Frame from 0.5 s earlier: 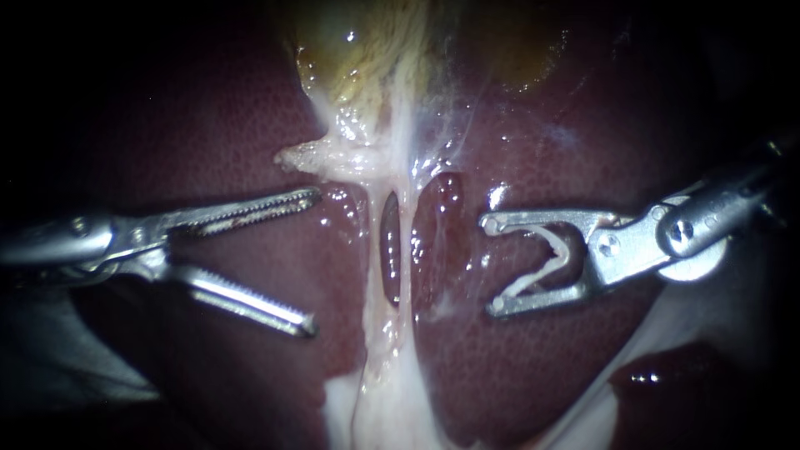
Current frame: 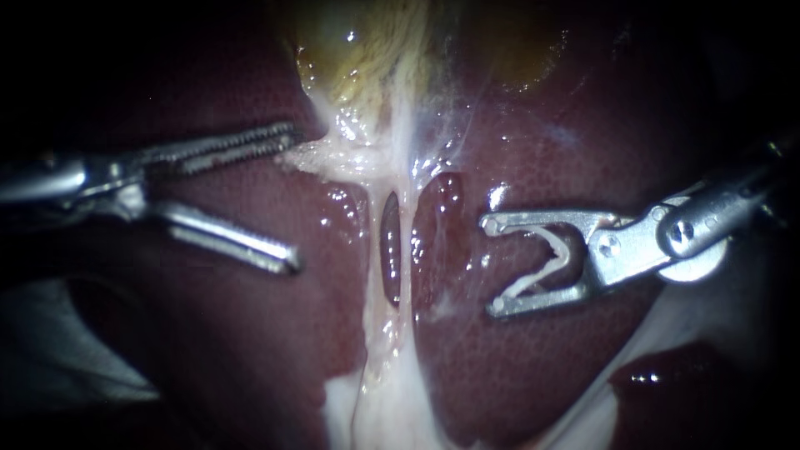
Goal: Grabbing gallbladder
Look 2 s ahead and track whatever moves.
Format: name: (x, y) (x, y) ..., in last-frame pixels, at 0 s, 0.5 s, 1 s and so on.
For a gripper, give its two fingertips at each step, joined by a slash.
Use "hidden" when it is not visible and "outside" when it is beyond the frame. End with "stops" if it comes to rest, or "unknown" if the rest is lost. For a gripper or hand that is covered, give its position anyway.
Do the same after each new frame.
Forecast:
left gripper: (296, 131)/(299, 264) (319, 106)/(324, 207) (335, 139)/(336, 201) (325, 140)/(326, 169) (319, 140)/(320, 150)

